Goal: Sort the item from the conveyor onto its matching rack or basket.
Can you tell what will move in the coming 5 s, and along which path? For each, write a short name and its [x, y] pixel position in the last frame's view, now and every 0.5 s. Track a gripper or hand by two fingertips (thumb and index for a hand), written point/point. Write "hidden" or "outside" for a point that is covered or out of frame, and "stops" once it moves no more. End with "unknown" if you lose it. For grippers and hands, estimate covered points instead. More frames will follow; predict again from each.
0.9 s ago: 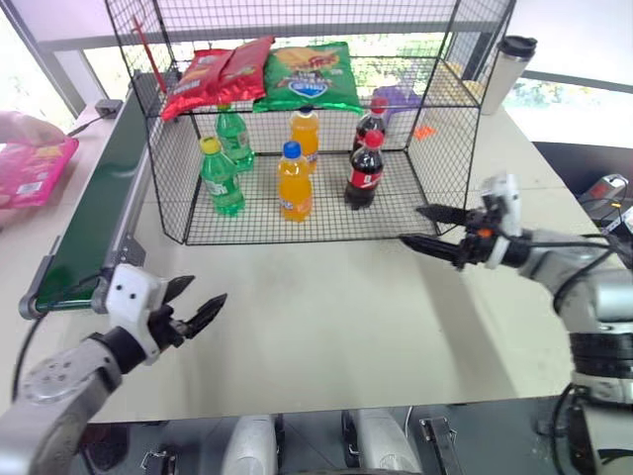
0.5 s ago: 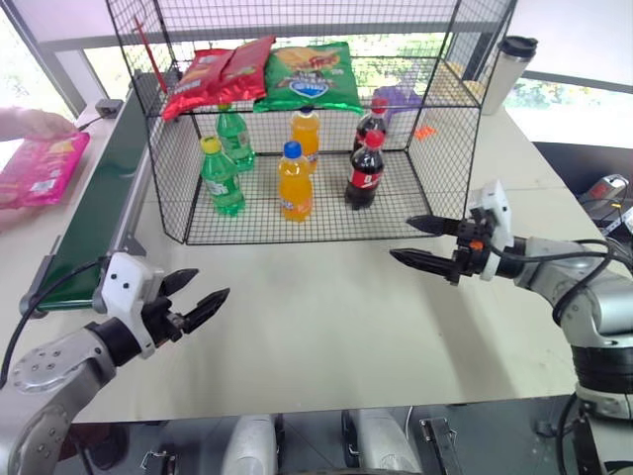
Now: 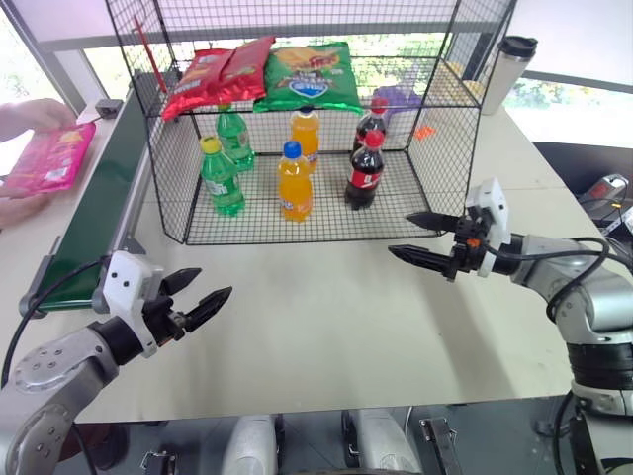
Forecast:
pink chip bag: [50, 159] [61, 125] [144, 85] [136, 112] [119, 139] [107, 169] [84, 216] [64, 266] [54, 281] [12, 238] [62, 141]
left gripper: [202, 268]/[233, 287] [202, 262]/[234, 280] [200, 260]/[233, 279] [197, 265]/[230, 286] [23, 237]/[66, 279] outside [0, 319]/[21, 312] [6, 317]/[33, 308] [42, 321]/[53, 317] outside outside
right gripper: [405, 217]/[387, 247] [402, 215]/[384, 246] [400, 216]/[382, 247] [395, 218]/[378, 248] [373, 200]/[364, 233] [336, 219]/[334, 258] [340, 218]/[337, 255] [343, 215]/[338, 251] [345, 214]/[339, 249] [344, 198]/[340, 234] [350, 164]/[349, 197]
hand on the left: [57, 130]/[76, 125] [58, 101]/[77, 93] [131, 63]/[144, 61] [20, 142]/[33, 132] outside outside outside outside outside outside outside
hand on the right: [29, 191]/[49, 196] [51, 155]/[50, 163] [128, 100]/[135, 111] outside outside outside outside outside outside outside outside

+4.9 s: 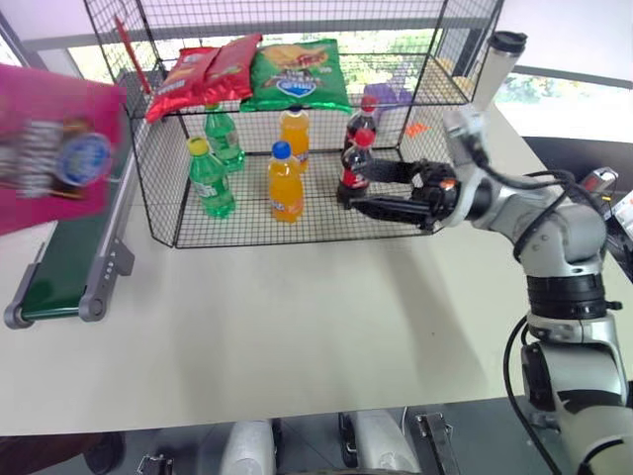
pink chip bag: [42, 149] [143, 109] [160, 113] [176, 117] [186, 117] [184, 115] [201, 123] [215, 123] [353, 77] [447, 43] [404, 51]
left gripper: outside [97, 46]/[103, 40] [118, 51]/[124, 45] [139, 56]/[145, 50] [151, 58]/[158, 52] [146, 50]/[153, 44] [157, 49]/[164, 43] [171, 50]/[178, 43] [134, 49]/[148, 58] [144, 73]/[168, 95] [177, 121]/[202, 140]
right gripper: [351, 168]/[348, 201] [343, 146]/[350, 179] [336, 143]/[339, 175] [329, 140]/[328, 172] [317, 142]/[314, 173] [315, 161]/[310, 192] [296, 166]/[287, 190] [282, 163]/[277, 173] [391, 105]/[387, 110] [466, 58]/[463, 62] [417, 51]/[415, 54]

